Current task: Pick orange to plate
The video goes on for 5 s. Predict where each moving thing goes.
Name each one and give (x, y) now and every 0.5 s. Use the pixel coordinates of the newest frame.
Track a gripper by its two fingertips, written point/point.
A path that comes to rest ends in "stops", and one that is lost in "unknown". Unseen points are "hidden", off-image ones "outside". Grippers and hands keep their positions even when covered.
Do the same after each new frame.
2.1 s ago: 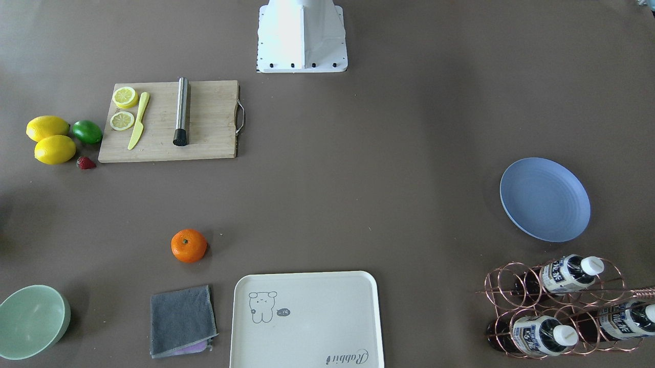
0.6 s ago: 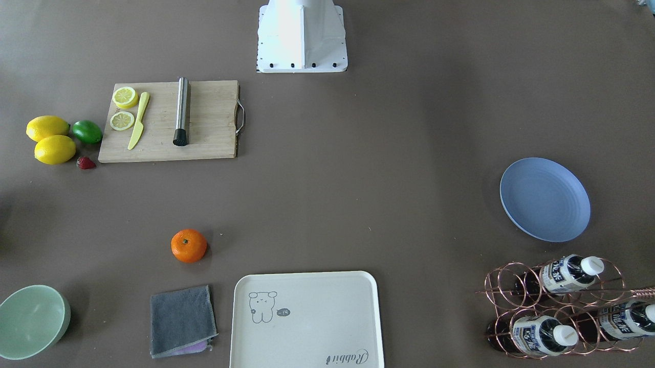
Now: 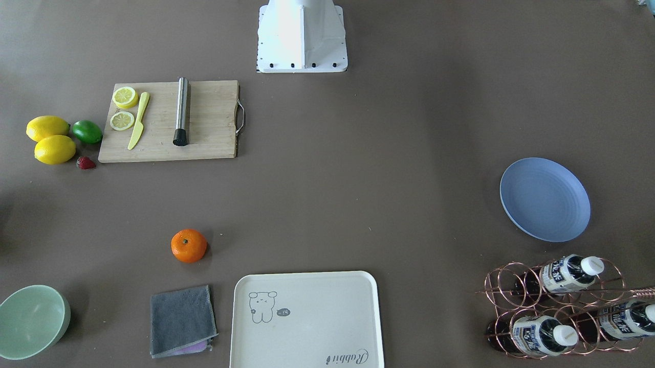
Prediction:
robot's left gripper: outside outside outside outside outside outside outside/(625, 148) (607, 182)/(578, 179) (591, 183)/(562, 181) (584, 182)/(557, 180) (570, 182)/(564, 182)

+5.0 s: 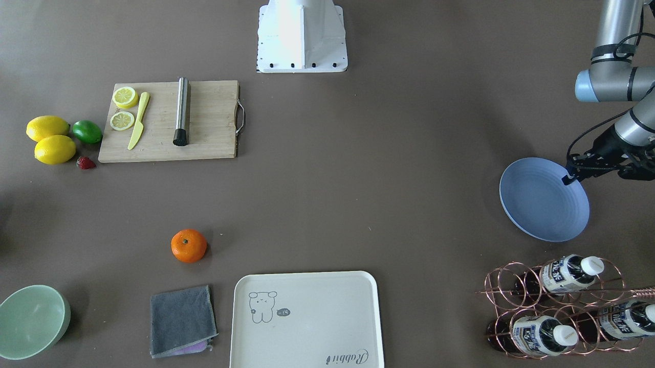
blue plate: (545, 199) (531, 184) (511, 170) (436, 167) (351, 165) (297, 159) (296, 166) stops
orange: (188, 245) (188, 245) (188, 245) (188, 245) (188, 245) (188, 245) (188, 245) (188, 245) (192, 240) (198, 231) (204, 222)
robot's left gripper: (571, 183)/(564, 182) (569, 180)/(567, 179) (562, 165)/(561, 165) (484, 161)/(483, 160) (392, 156)/(390, 156) (338, 149)/(336, 149) (338, 154)/(336, 154) (353, 143)/(334, 144) (366, 136)/(334, 138) (371, 132)/(338, 133) (396, 141)/(362, 142)
robot's right gripper: outside outside outside outside (111, 180)/(68, 179) (161, 210)/(117, 206) (177, 225)/(135, 221) (192, 232)/(152, 228) (204, 248)/(164, 244) (209, 247)/(171, 244) (219, 230)/(188, 228)

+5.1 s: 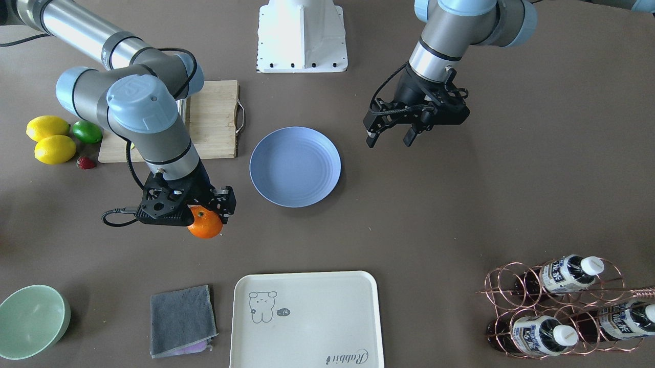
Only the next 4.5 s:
orange: (205, 221) (240, 196) (276, 170) (295, 158) stops
robot's left gripper: (406, 144)/(372, 145) (493, 165)/(454, 164) (541, 172)/(500, 166) (554, 172)/(513, 168) (554, 172)/(514, 167) (559, 169)/(519, 165) (618, 157)/(575, 154) outside outside outside
robot's right gripper: (224, 221)/(192, 219) (281, 166)/(249, 165) (309, 154)/(281, 153) (309, 162)/(283, 162) (313, 163)/(278, 163) (295, 135)/(254, 134) (154, 152)/(104, 153) outside outside outside

